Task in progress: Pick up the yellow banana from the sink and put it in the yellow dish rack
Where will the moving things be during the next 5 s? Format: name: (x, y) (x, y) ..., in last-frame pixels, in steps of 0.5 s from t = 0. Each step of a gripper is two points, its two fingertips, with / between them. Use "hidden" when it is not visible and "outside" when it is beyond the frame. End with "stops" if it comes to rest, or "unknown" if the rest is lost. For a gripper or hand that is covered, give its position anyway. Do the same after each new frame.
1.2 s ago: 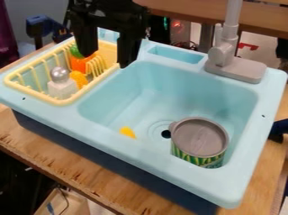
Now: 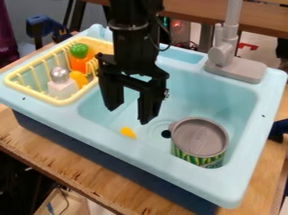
yellow toy banana: (130, 141) (130, 141) (130, 140) (130, 135) (127, 79) (107, 37) (99, 40) (98, 50) (104, 58) (106, 63) (107, 65)
black robot gripper: (115, 108)/(146, 123) (116, 118)/(142, 130) (117, 127)/(138, 137) (117, 132)/(134, 140) (111, 76)/(130, 83) (92, 34)/(111, 39) (84, 37)/(102, 42) (85, 47)/(101, 50) (92, 56)/(109, 58) (93, 60)/(112, 62) (88, 54)/(114, 57)

